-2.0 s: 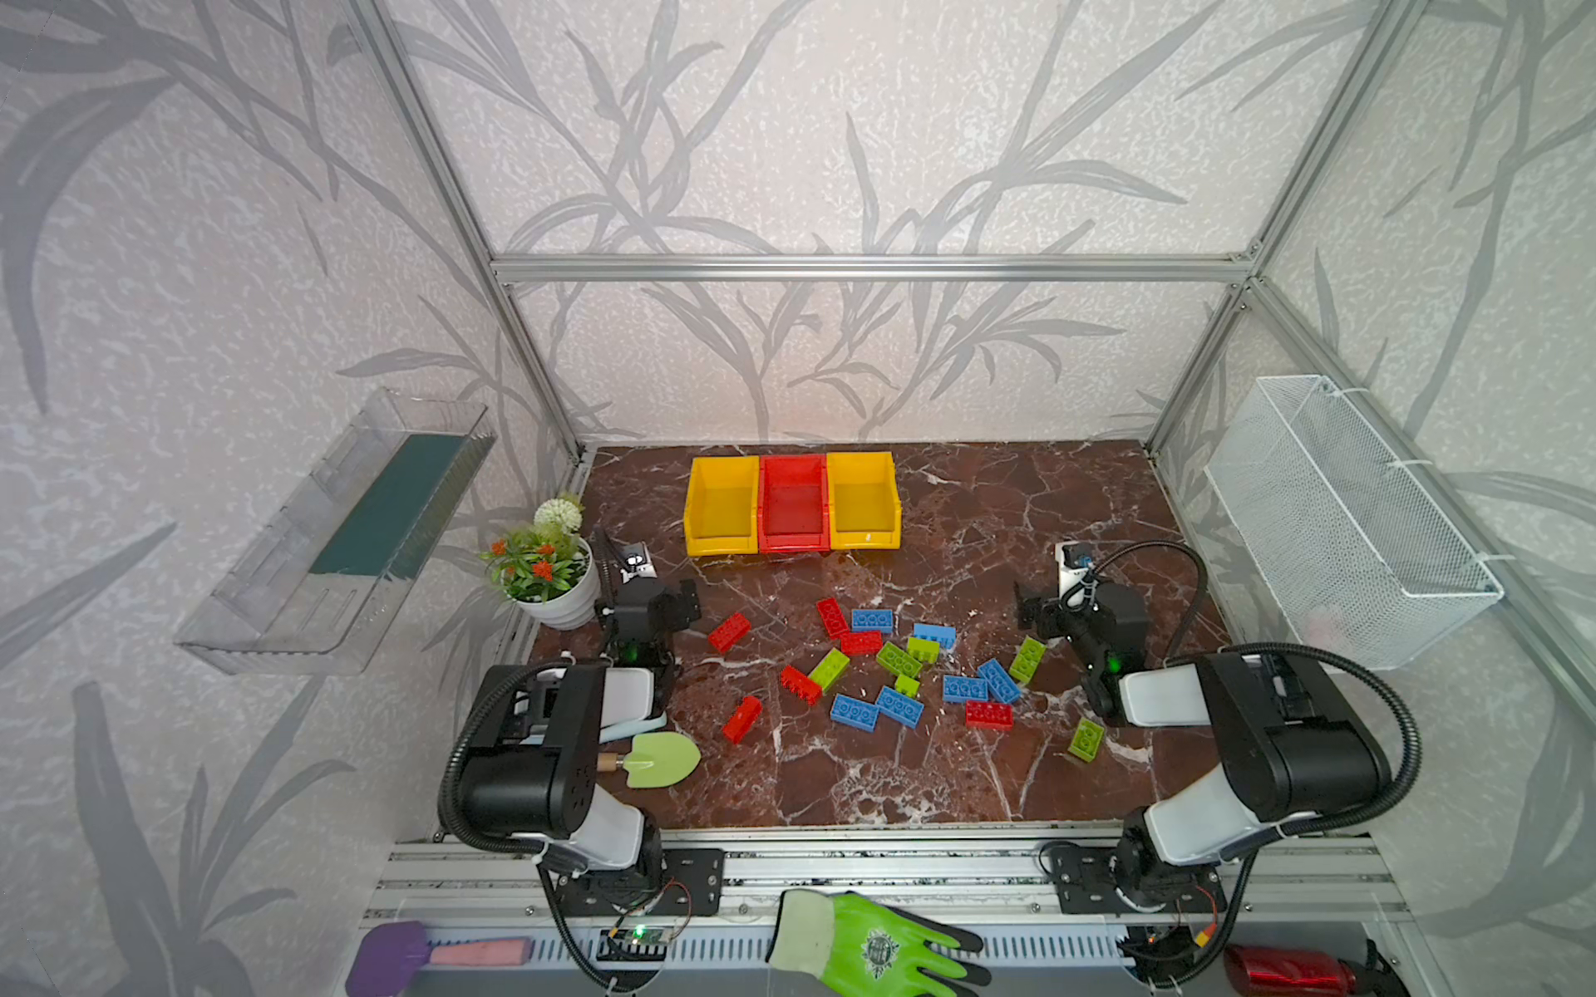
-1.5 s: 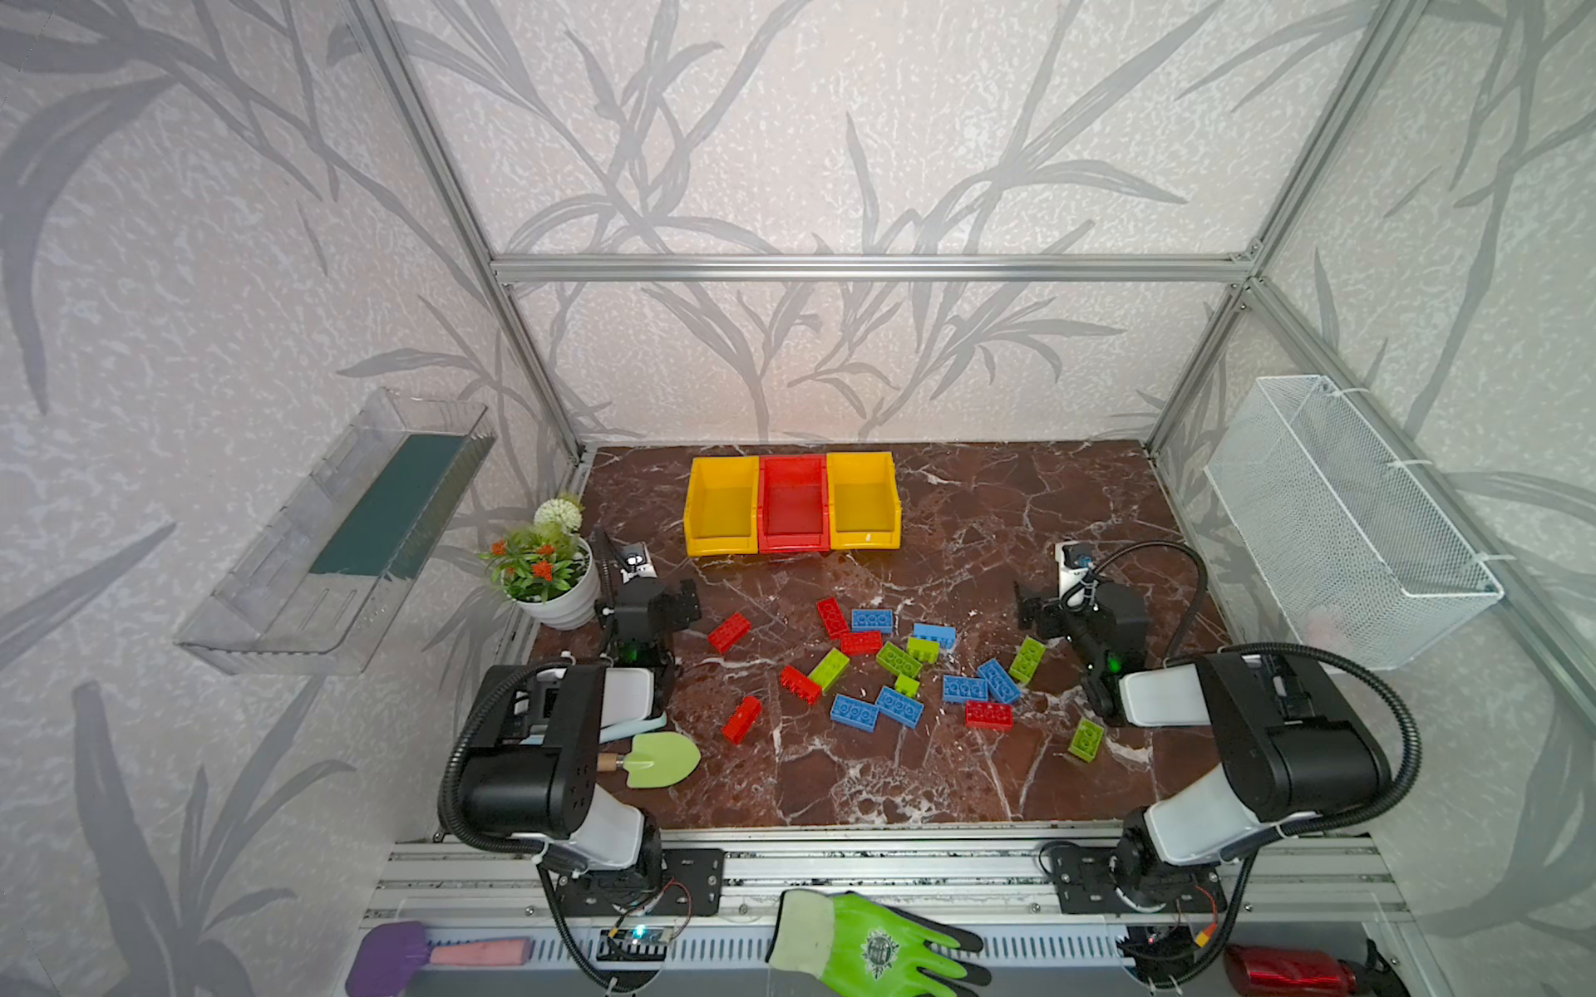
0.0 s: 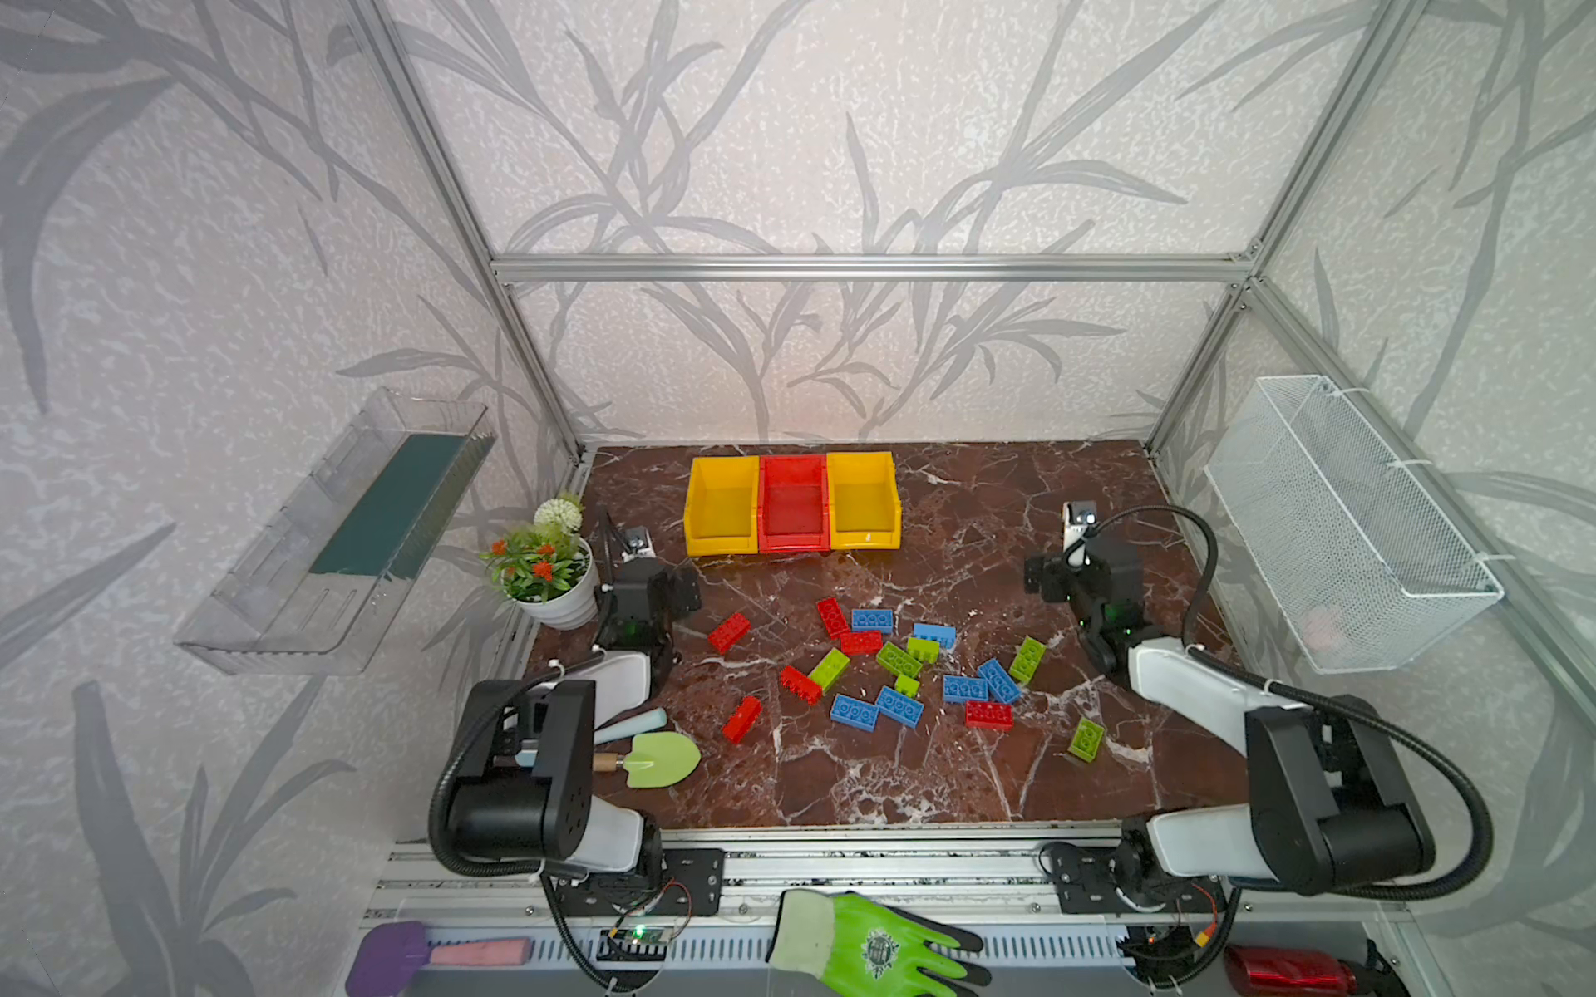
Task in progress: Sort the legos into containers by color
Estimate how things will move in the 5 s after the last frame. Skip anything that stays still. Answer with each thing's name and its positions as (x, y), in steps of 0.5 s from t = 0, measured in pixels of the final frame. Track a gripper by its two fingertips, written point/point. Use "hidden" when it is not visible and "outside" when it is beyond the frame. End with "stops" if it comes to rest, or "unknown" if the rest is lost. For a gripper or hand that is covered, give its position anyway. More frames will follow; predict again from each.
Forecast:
green lego brick: (1028, 661) (1028, 661) (1028, 661) (1028, 661) (1025, 661) (1014, 637) (965, 573) (890, 519) (873, 508) stops
robot's left gripper: (621, 582)/(681, 572) (695, 505)/(759, 501) (806, 545)/(867, 561) (810, 552)/(871, 569) (788, 554)/(852, 567) (761, 558)/(826, 565) (695, 556)/(758, 543) (684, 551)/(746, 536) (689, 541)/(752, 530) (701, 541)/(763, 532) (757, 507)/(811, 500)
robot's right gripper: (1033, 548)/(1094, 544) (1024, 563)/(1085, 568) (1026, 646)/(1080, 659) (1017, 659)/(1063, 676) (1013, 660)/(1045, 671) (1006, 630)/(1025, 634) (954, 564)/(971, 567) (867, 505)/(883, 506) (844, 499)/(877, 500) (857, 482)/(892, 482) (966, 579)/(1013, 578)

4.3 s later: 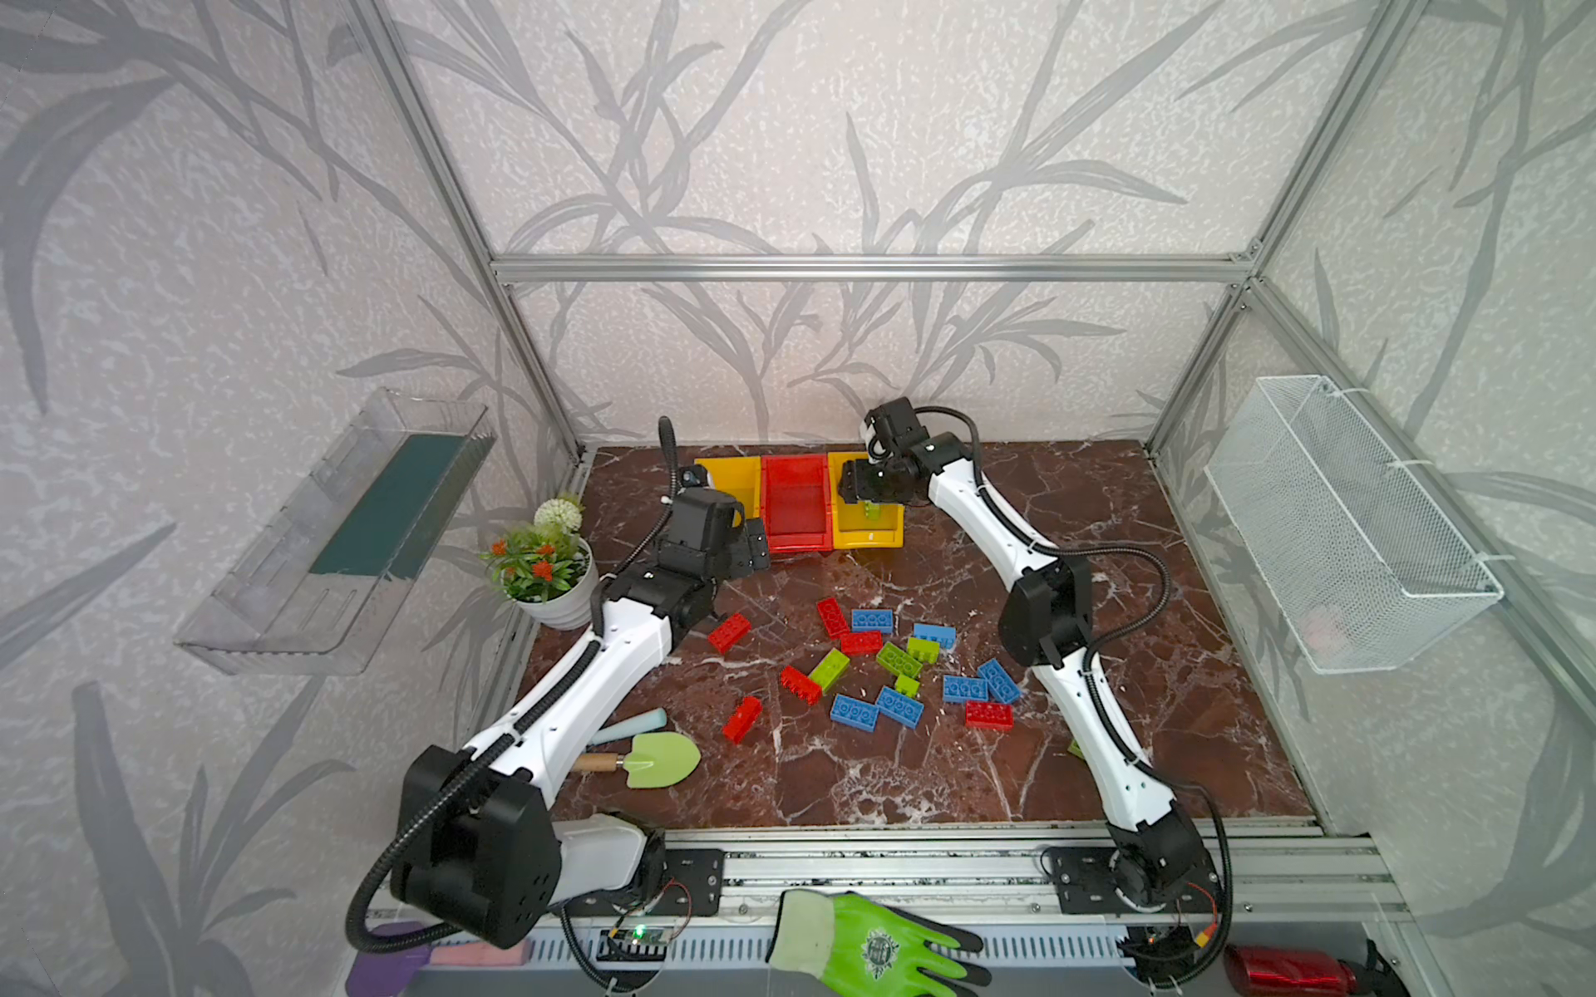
green lego brick: (1087, 738) (1087, 738) (1087, 738) (1087, 738) (1087, 738) (1087, 738) (1087, 738) (1087, 738) (1084, 730) (1070, 693) (1002, 609)
yellow bin: (723, 503) (723, 503) (723, 503) (724, 510) (725, 518) (724, 532) stops
red bin: (795, 501) (795, 501) (795, 501) (797, 506) (799, 512) (801, 525) stops
robot's left gripper: (691, 543)/(754, 532) (730, 536)/(788, 530) (801, 486)/(848, 482) (812, 518)/(843, 513) (831, 524)/(842, 522) (835, 542)/(846, 540) (828, 556)/(869, 550) (833, 530)/(893, 535) (833, 530)/(892, 542) (822, 532)/(880, 544) (755, 541)/(814, 540)
robot's right gripper: (839, 488)/(872, 488) (919, 518)/(960, 515) (1009, 608)/(1059, 614) (1024, 602)/(1073, 611) (1039, 604)/(1087, 615) (1042, 613)/(1089, 624) (1053, 639)/(1104, 654) (1062, 701)/(1112, 723) (1058, 725)/(1095, 743) (1060, 706)/(1079, 715) (974, 576)/(991, 583)

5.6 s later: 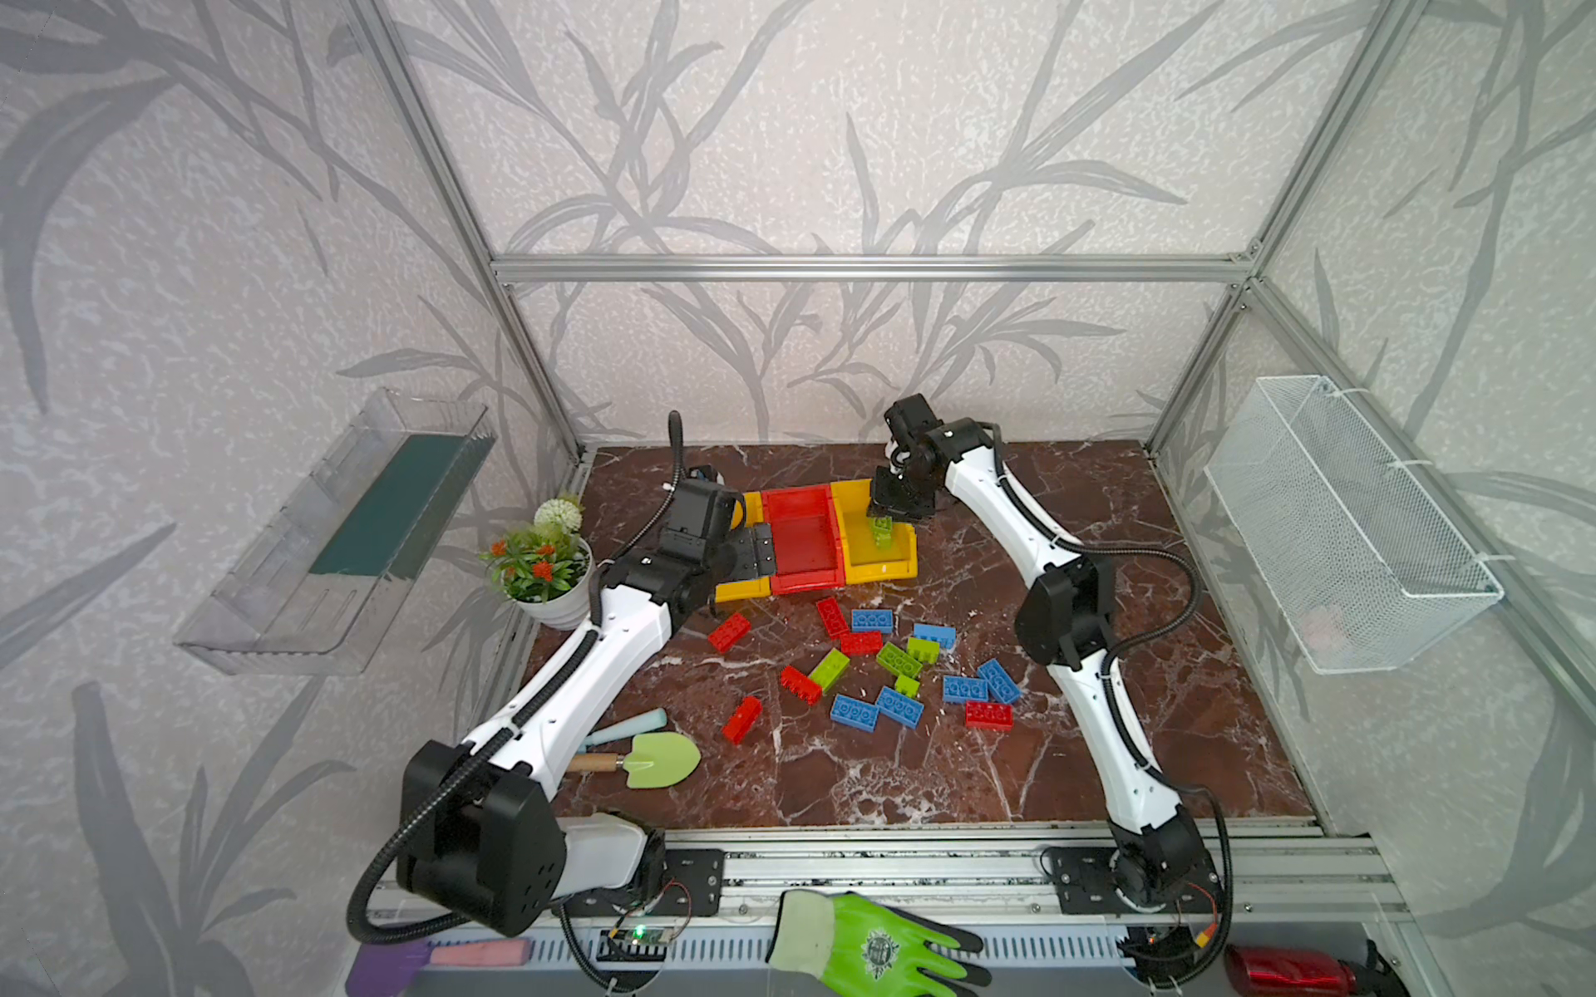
green lego brick: (923, 651) (923, 651) (923, 651) (923, 651) (923, 651) (922, 652) (915, 634) (900, 586) (875, 537) stops
robot's left gripper: (705, 551)/(766, 542) (696, 555)/(757, 544) (735, 566)/(794, 557) (798, 588)/(856, 589) (771, 605)/(832, 607) (747, 609)/(810, 612) (741, 608)/(802, 611) (743, 594)/(802, 595) (728, 579)/(789, 578) (724, 573)/(786, 571) (773, 611)/(829, 622)
robot's right gripper: (869, 512)/(885, 516) (849, 514)/(884, 522) (894, 548)/(933, 552) (931, 634)/(980, 640) (905, 648)/(953, 655) (897, 641)/(937, 647) (909, 646)/(937, 651) (887, 574)/(915, 579) (860, 523)/(885, 524) (845, 506)/(887, 509) (884, 524)/(942, 522)

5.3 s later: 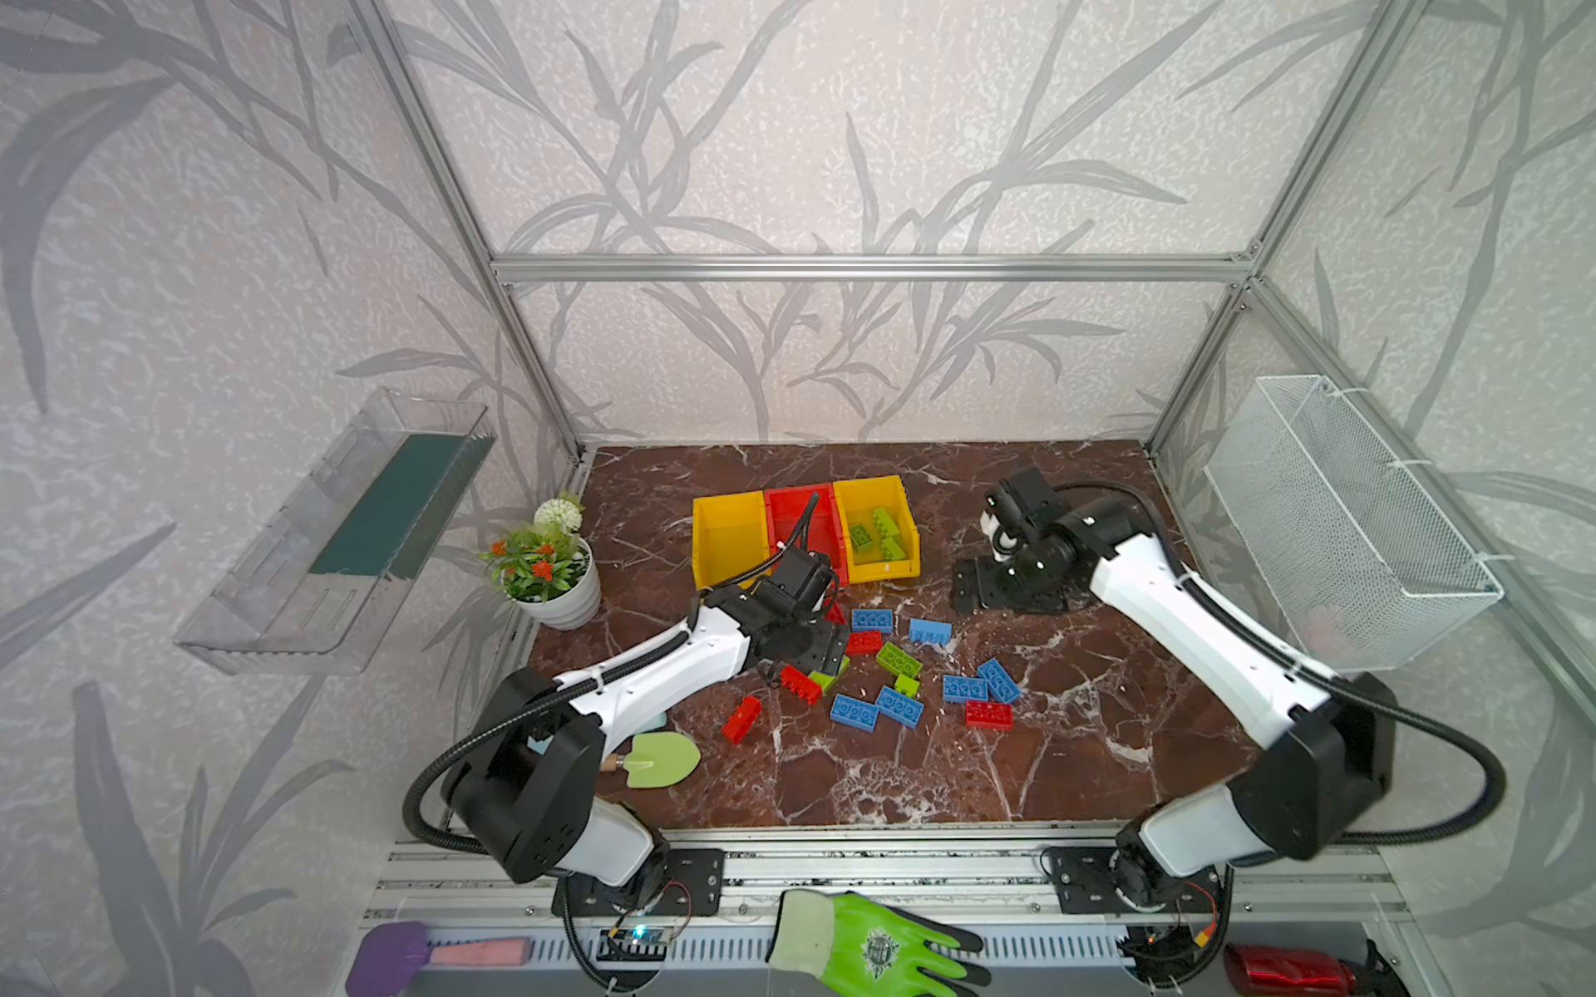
green lego brick: (828, 668) hidden hidden hidden hidden (870, 523) hidden hidden (868, 521) stops
robot's left gripper: (790, 635)/(841, 652) (803, 652)/(845, 672) (816, 666)/(834, 675) (831, 625)/(845, 631) (874, 528)/(888, 535) (858, 503)/(881, 510) (857, 523)/(893, 531) (862, 610)/(905, 623) (865, 653)/(915, 648) (878, 669)/(923, 656) (881, 667)/(906, 659)
robot's right gripper: (951, 603)/(1013, 603) (991, 621)/(1054, 629) (992, 620)/(1056, 629) (1001, 613)/(1063, 626) (1025, 581)/(1086, 598) (1033, 567)/(1095, 586) (1043, 561)/(1108, 582) (1055, 616)/(1123, 639) (1075, 652)/(1144, 672) (1082, 673)/(1150, 691) (1081, 673)/(1149, 691)

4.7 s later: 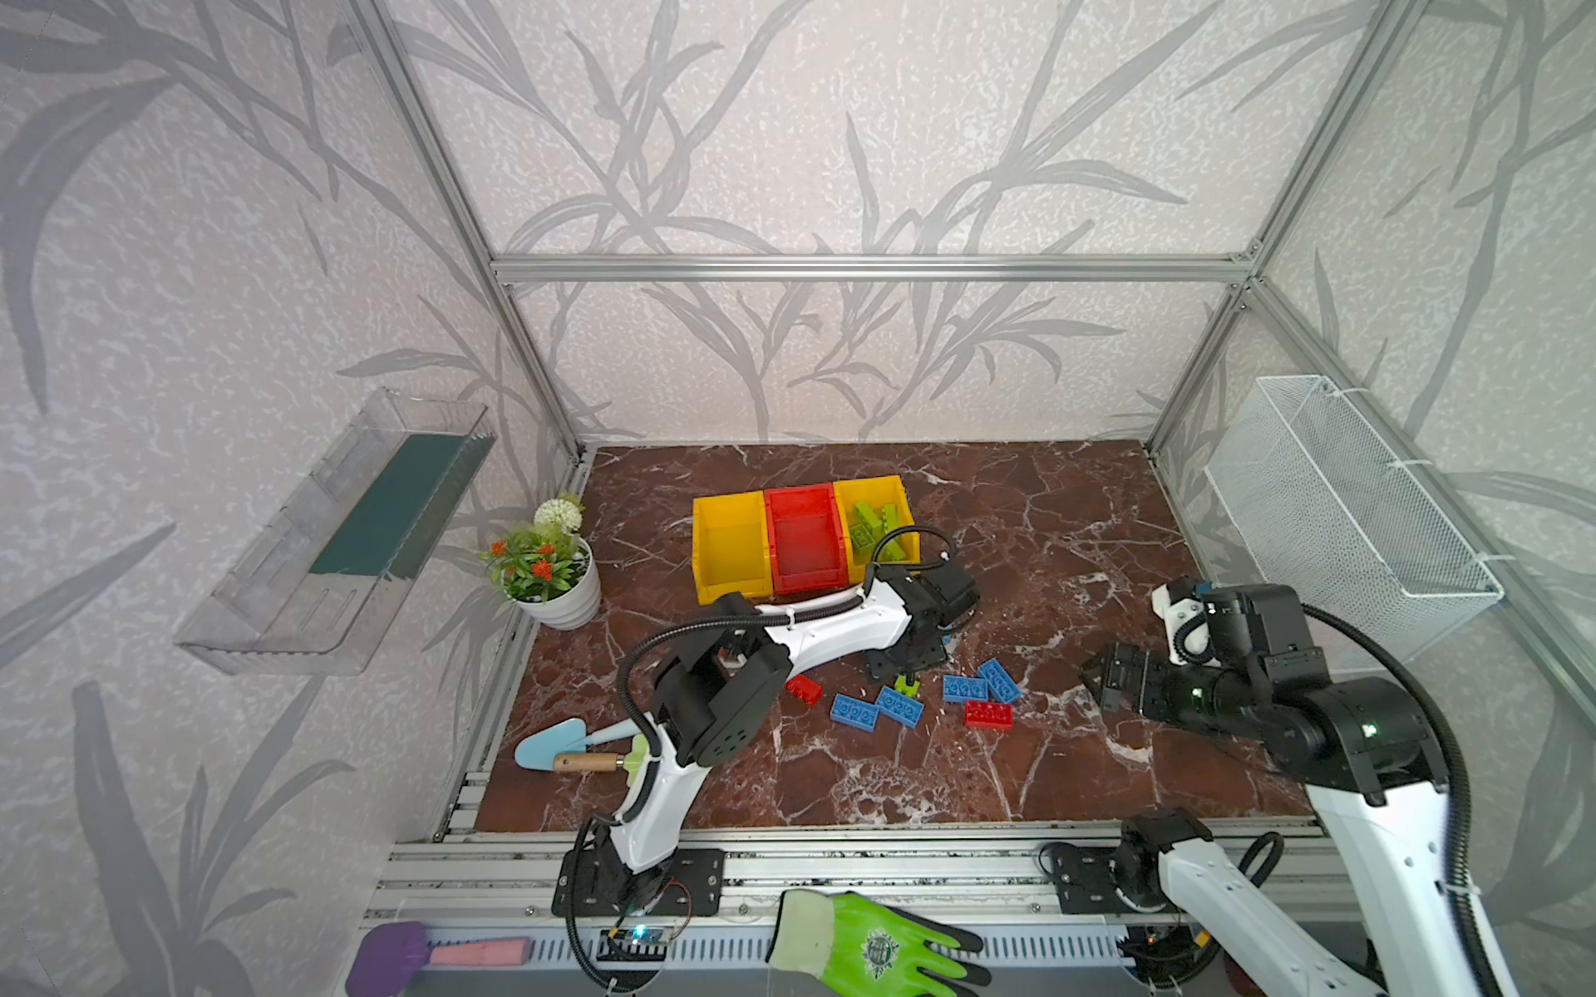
green lego brick: hidden (895, 663) (909, 629) (907, 573) (879, 547) (876, 555) hidden hidden (875, 556) stops
robot's left gripper: (879, 670)/(921, 658) (885, 665)/(900, 660) (893, 641)/(909, 638) (896, 545)/(913, 543) (869, 519)/(885, 518) (861, 508)/(902, 505) (853, 526)/(899, 523) (849, 606)/(899, 609) (859, 663)/(910, 670) (875, 685)/(924, 692) (870, 688)/(916, 696)
robot's right gripper: (1081, 673)/(1149, 691) (1081, 673)/(1149, 691) (1080, 680)/(1148, 698) (1072, 673)/(1139, 693) (1059, 627)/(1124, 651) (1055, 614)/(1120, 641) (1055, 621)/(1119, 646) (1055, 671)/(1119, 688) (1065, 705)/(1130, 719) (1070, 725)/(1136, 741) (1076, 736)/(1143, 752)

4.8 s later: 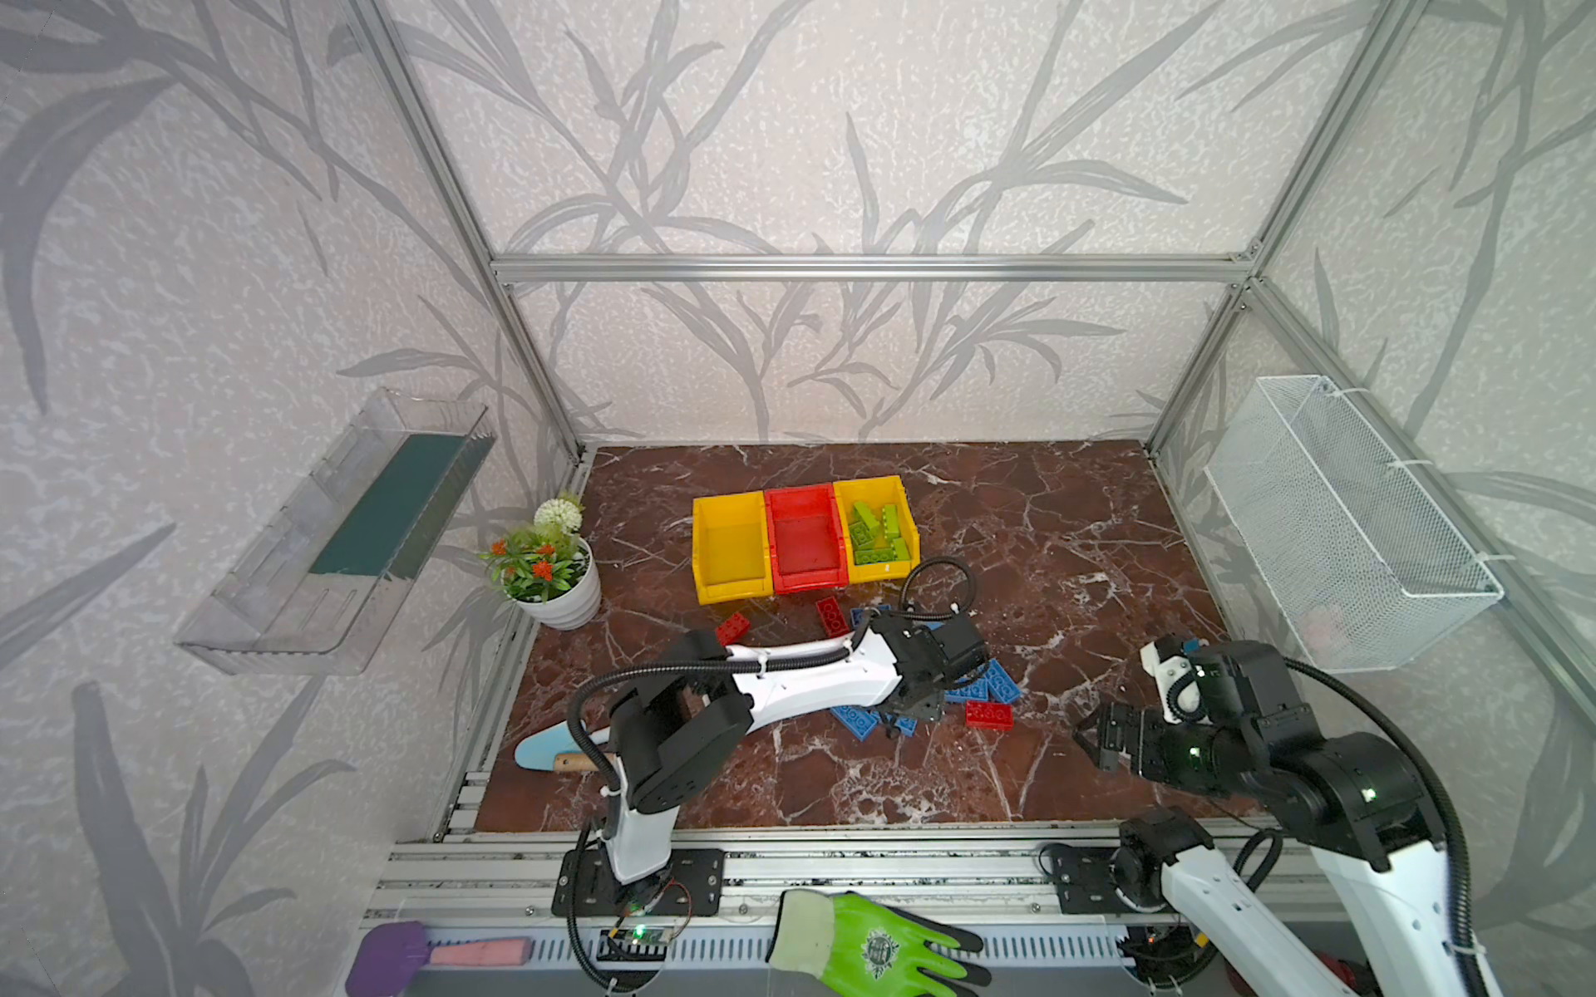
robot's left gripper: (873, 691)/(921, 699) (870, 684)/(913, 693) (875, 678)/(917, 688) (884, 678)/(902, 682) (885, 660)/(903, 663) (879, 568)/(896, 569) (855, 515)/(870, 514) (846, 504)/(879, 500) (841, 498)/(881, 494) (823, 507)/(867, 502) (798, 549)/(846, 542)
robot's right gripper: (1075, 734)/(1142, 750) (1078, 738)/(1145, 754) (1080, 739)/(1148, 756) (1079, 734)/(1148, 752) (1075, 717)/(1143, 735) (1065, 684)/(1133, 703) (1069, 665)/(1139, 687) (1064, 649)/(1133, 674) (1059, 639)/(1127, 664) (1054, 643)/(1122, 664) (1049, 649)/(1115, 662)

